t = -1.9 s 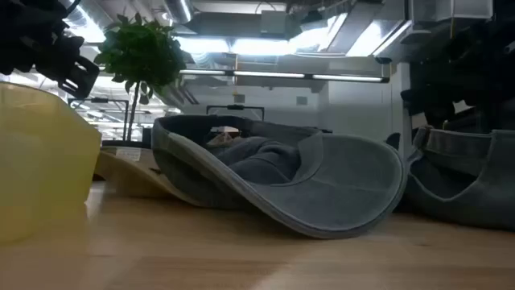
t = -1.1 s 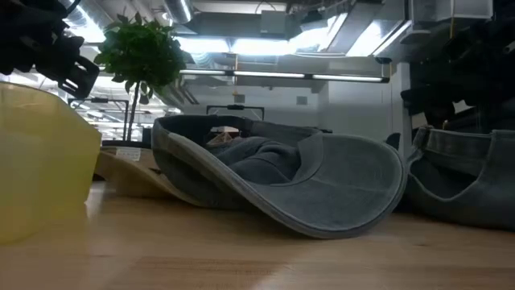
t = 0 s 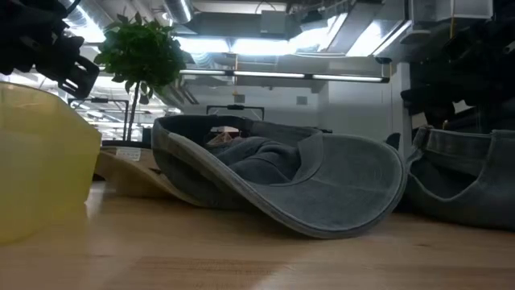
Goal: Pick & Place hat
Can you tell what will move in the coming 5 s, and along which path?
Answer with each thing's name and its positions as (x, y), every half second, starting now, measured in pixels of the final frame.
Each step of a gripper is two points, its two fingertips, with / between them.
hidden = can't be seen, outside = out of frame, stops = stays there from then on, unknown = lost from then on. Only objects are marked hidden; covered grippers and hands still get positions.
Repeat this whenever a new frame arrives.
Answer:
gray baseball cap: (479, 177) (479, 177) (479, 177) (479, 177) (479, 177) (479, 177) (474, 169) (470, 161) (448, 139) (352, 62) (312, 23)
robot's left gripper: (76, 43)/(50, 22) (76, 43)/(50, 22) (76, 43)/(50, 22) (76, 43)/(50, 22) (77, 43)/(50, 22) (77, 43)/(50, 22) (76, 43)/(50, 22) (76, 43)/(50, 22) (77, 43)/(50, 22) (82, 37)/(57, 15) outside
robot's right gripper: (419, 85)/(403, 100) (411, 71)/(410, 102) (398, 70)/(402, 98) (384, 24)/(383, 50) (389, 5)/(366, 28) (453, 96)/(414, 104) (459, 152)/(425, 150) (442, 152)/(440, 152) (378, 89)/(378, 89) outside outside

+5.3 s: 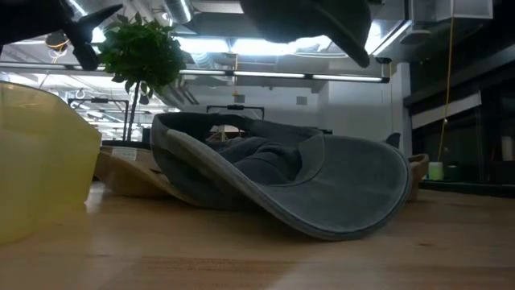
gray baseball cap: (310, 14) (292, 12) (284, 14) (279, 13) (274, 11) (271, 10) (272, 14) (268, 25) (218, 36) (229, 41) (224, 46)
robot's left gripper: (122, 5)/outside (140, 3)/outside outside outside outside (242, 7)/outside (240, 5)/outside (235, 0)/outside outside outside outside

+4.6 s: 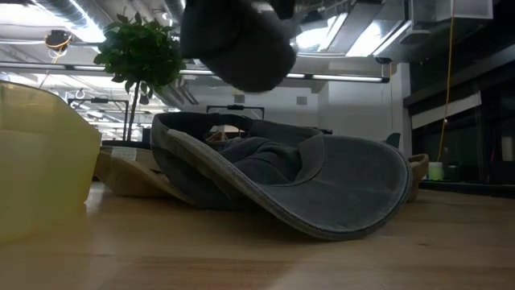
gray baseball cap: (235, 42) (221, 47) (222, 42) (241, 35) (259, 29) (278, 23) (303, 28) (325, 43) (333, 62) (327, 82) (319, 99)
robot's left gripper: outside outside outside outside outside outside outside outside (216, 2)/outside (224, 19)/(227, 0) (225, 21)/(227, 3)
robot's right gripper: outside outside outside outside outside outside (307, 5)/(308, 5) (335, 18)/(335, 19) (337, 48)/(337, 48) (330, 67)/(330, 66) (320, 88)/(320, 87)

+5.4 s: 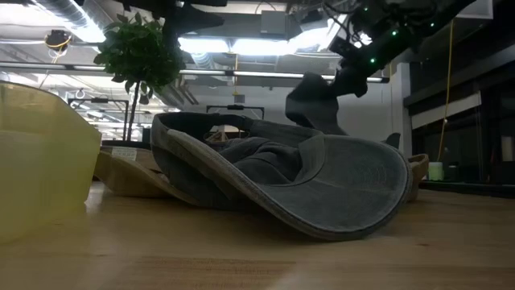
gray baseball cap: (315, 111) (312, 135) (304, 135) hidden hidden hidden hidden hidden hidden hidden hidden
robot's left gripper: (224, 24)/(226, 7) (224, 25)/(226, 7) (224, 25)/(226, 8) (224, 25)/(226, 8) (223, 25)/(227, 6) (222, 29)/(226, 11) (215, 48)/(219, 31) (202, 57)/(204, 37) (181, 56)/(179, 34) (172, 58)/(169, 35) (176, 61)/(175, 40)
robot's right gripper: (319, 101)/(319, 100) (315, 129)/(315, 129) (306, 127)/(306, 127) (306, 127)/(311, 130) (296, 88)/(301, 103) (306, 54)/(300, 77) (298, 56)/(295, 72) (266, 78)/(272, 99) (263, 119)/(278, 134) (262, 117)/(279, 131) (264, 105)/(278, 113)

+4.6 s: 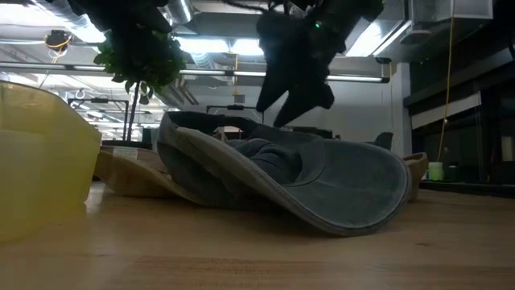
gray baseball cap: (282, 172) (282, 172) (282, 172) (261, 140) (240, 108) (240, 111) (248, 67) (280, 24) (296, 4) (297, 3) (288, 9)
robot's left gripper: (172, 58)/(169, 35) (177, 61)/(176, 40) (183, 66)/(184, 48) (199, 51)/(204, 35) (207, 35)/(214, 14) (212, 27)/(221, 4) (196, 1)/outside outside outside outside outside
robot's right gripper: (259, 110)/(275, 125) (270, 114)/(283, 122) (281, 132)/(285, 135) (266, 113)/(266, 113) (240, 54)/(240, 54) (244, 55)/(244, 55) (251, 12)/(251, 12) outside outside outside outside

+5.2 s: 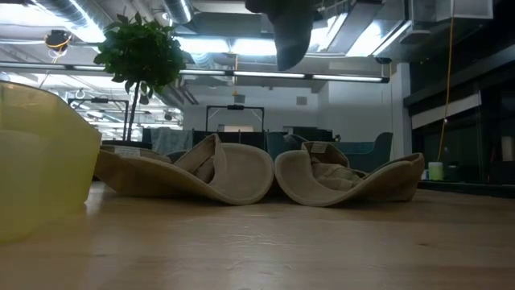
gray baseball cap: (283, 12) (290, 16) (298, 21) (300, 22) (300, 25) (287, 40) (274, 55) (259, 47) (245, 40) (252, 40) (272, 46)
robot's left gripper: outside outside outside outside outside outside (237, 1)/(237, 1) (253, 10)/(253, 10) (243, 38)/(243, 38) (265, 2)/(266, 2) (255, 2)/(255, 2)
robot's right gripper: outside outside outside outside outside outside (277, 3)/(277, 3) outside outside outside outside

